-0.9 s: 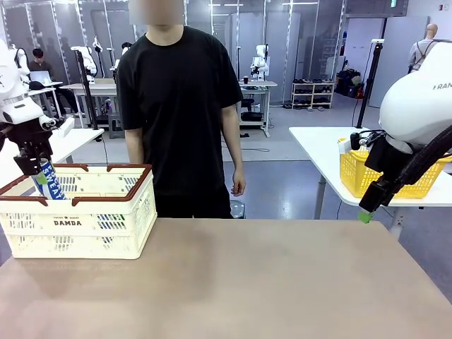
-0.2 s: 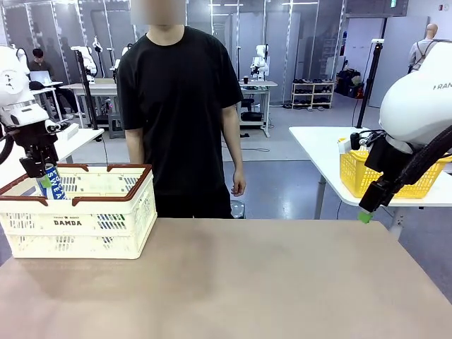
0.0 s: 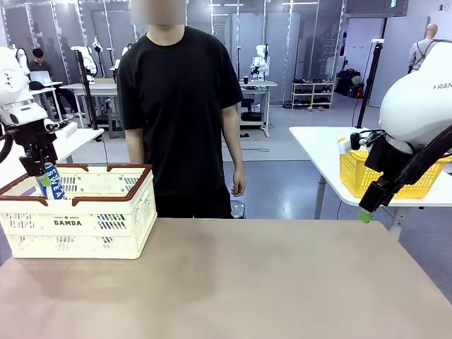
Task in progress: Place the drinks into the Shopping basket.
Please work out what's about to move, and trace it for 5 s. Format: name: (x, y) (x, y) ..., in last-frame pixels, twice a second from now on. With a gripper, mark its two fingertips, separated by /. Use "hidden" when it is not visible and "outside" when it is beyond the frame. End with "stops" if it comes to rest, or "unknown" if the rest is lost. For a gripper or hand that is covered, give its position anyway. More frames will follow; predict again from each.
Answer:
blue Pocari Sweat can: (52, 186) (59, 184) (58, 176) (64, 176) (71, 178) (77, 181) (72, 188) (72, 195) (75, 201) (77, 208) (78, 211)
robot's left gripper: (49, 185)/(57, 177) (56, 182)/(64, 175) (54, 175)/(63, 167) (57, 165)/(65, 157) (70, 169)/(76, 161) (76, 180)/(81, 172) (71, 187)/(76, 179) (69, 190)/(77, 182) (70, 192)/(77, 185) (77, 206)/(85, 198) (78, 208)/(86, 200)

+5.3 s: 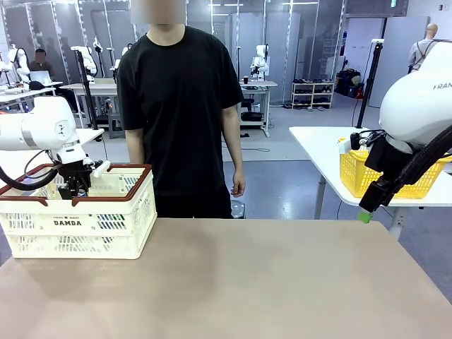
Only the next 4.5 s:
blue Pocari Sweat can: (78, 211) (78, 213) (78, 213) (80, 214) (80, 218) (78, 226) (75, 236) stops
robot's left gripper: (78, 208)/(87, 200) (77, 209)/(85, 201) (77, 211)/(85, 202) (80, 212)/(88, 203) (78, 216)/(90, 204) (75, 220)/(90, 206) (73, 209)/(87, 195) (64, 194)/(79, 178) (58, 175)/(73, 160) (54, 177)/(70, 163)

